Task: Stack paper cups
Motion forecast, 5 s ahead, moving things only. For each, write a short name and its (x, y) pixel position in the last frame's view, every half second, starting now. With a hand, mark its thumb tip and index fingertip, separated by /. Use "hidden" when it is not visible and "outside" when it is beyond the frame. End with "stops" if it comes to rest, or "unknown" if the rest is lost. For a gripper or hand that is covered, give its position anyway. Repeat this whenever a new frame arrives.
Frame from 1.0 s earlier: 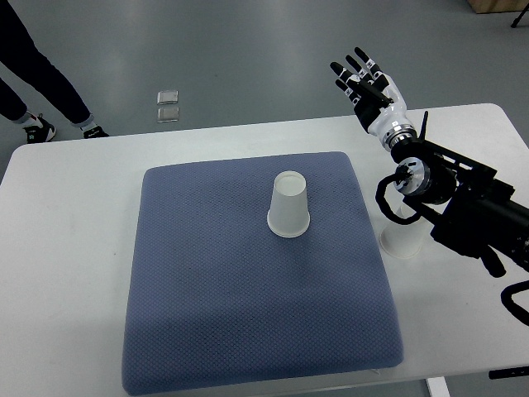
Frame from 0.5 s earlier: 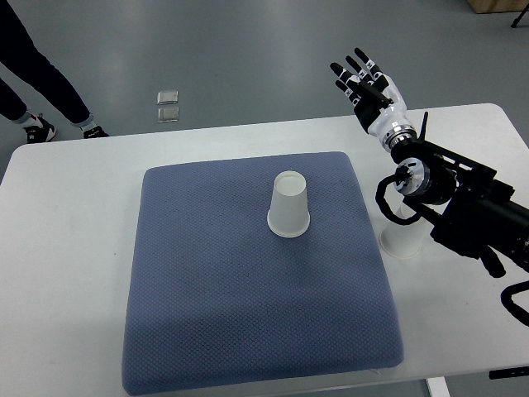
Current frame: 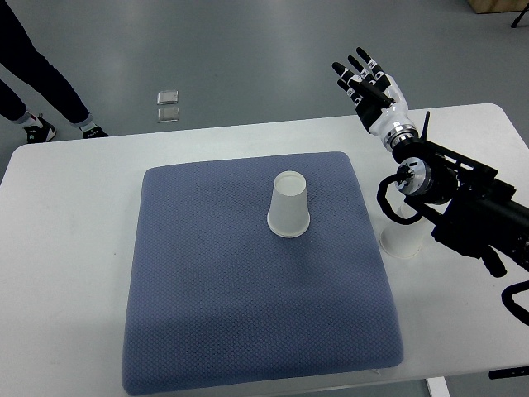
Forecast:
black and white robot hand: (334, 64)/(359, 49) (341, 59)/(365, 42) (350, 45)/(378, 27) (366, 36)/(385, 1) (378, 84)/(369, 32) (406, 149)/(374, 108) (433, 215)/(379, 184) (432, 228)/(380, 197) (432, 241)/(380, 210) (428, 239)/(387, 218) (425, 227)/(392, 212)

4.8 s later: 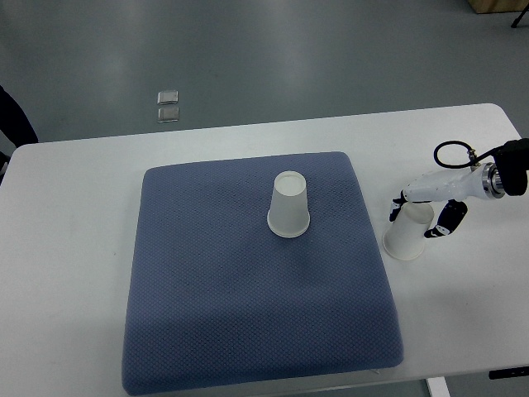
white paper cup: (407, 231) (409, 212) (380, 147) (341, 143) (300, 155) (294, 166) (295, 177) (291, 188) (289, 200) stops
black and white robot hand: (426, 235)/(391, 219) (425, 216)/(393, 201) (397, 150)/(360, 136) (358, 145)/(320, 133) (317, 155)/(278, 146) (310, 167)/(272, 158) (311, 178)/(274, 169) (310, 183)/(263, 168) (301, 163)/(241, 132) (300, 117)/(257, 78) (337, 84)/(333, 54)

